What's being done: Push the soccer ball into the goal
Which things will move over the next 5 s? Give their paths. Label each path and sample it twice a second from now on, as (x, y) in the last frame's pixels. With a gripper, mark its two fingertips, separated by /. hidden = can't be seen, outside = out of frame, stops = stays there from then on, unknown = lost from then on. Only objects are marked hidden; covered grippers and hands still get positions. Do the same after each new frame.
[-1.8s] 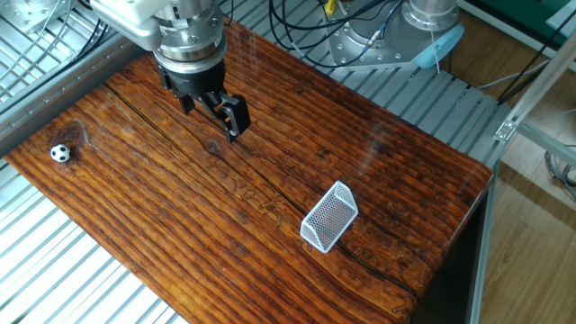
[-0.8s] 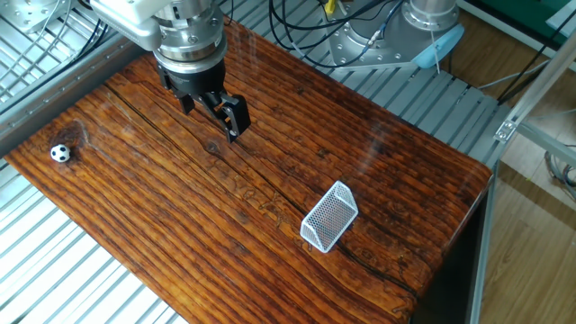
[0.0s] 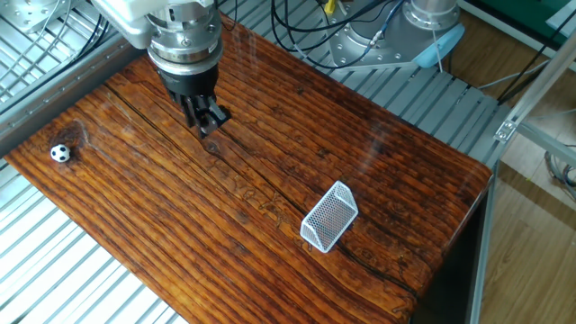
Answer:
gripper: (199, 127)/(199, 126) (206, 128)/(206, 127) (214, 129)/(214, 129) (216, 125)/(216, 125) (222, 123)/(222, 122) (219, 139)/(219, 139) (173, 163)/(172, 163) (148, 168)/(148, 168) (158, 168)/(157, 168) (117, 168)/(117, 168) (57, 163)/(57, 163)

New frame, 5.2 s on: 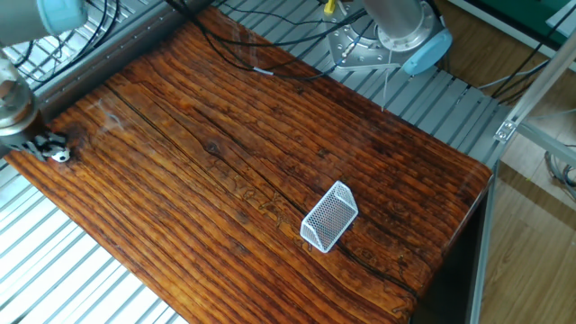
small black and white soccer ball: (60, 153) (60, 153) (60, 153) (60, 153) (60, 153) (60, 153) (69, 154) (84, 156) (101, 161) (113, 169) (117, 171)
gripper: (46, 158)/(46, 158) (42, 144)/(41, 144) (36, 141)/(35, 141) (34, 148)/(34, 148) (40, 155)/(40, 154) (45, 154)/(44, 154) (56, 156)/(55, 156) (68, 156)/(68, 156) (78, 159)/(77, 159) (87, 166)/(87, 165) (97, 170)/(96, 170)

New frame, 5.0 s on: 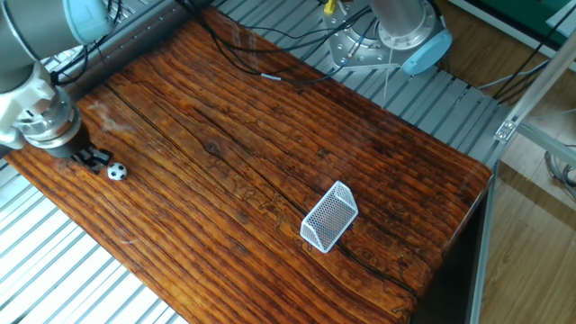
small black and white soccer ball: (117, 171) (121, 167) (121, 167) (128, 170) (149, 174) (185, 180) (219, 186) (239, 188) (255, 188) (262, 190) (261, 191)
gripper: (97, 171)/(97, 170) (108, 176)/(107, 176) (105, 173)/(105, 173) (105, 170)/(105, 169) (129, 173)/(128, 173) (128, 165)/(128, 164) (144, 164)/(144, 164) (173, 176)/(172, 176) (199, 190)/(199, 190) (222, 190)/(222, 190) (220, 185)/(219, 185)

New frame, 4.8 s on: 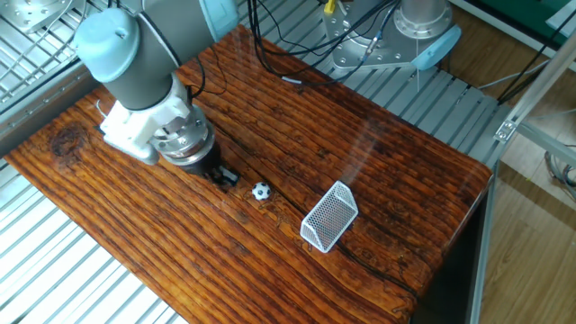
small black and white soccer ball: (261, 191) (261, 191) (261, 191) (261, 191) (266, 193) (289, 203) (317, 216) (326, 212) (324, 207) stops
gripper: (226, 189)/(225, 189) (216, 181)/(216, 181) (217, 183)/(217, 183) (232, 185)/(231, 185) (245, 188)/(244, 188) (262, 190)/(261, 190) (288, 195)/(287, 195) (285, 190)/(285, 189) (279, 188)/(279, 187) (237, 185)/(237, 184) (198, 185)/(198, 185)

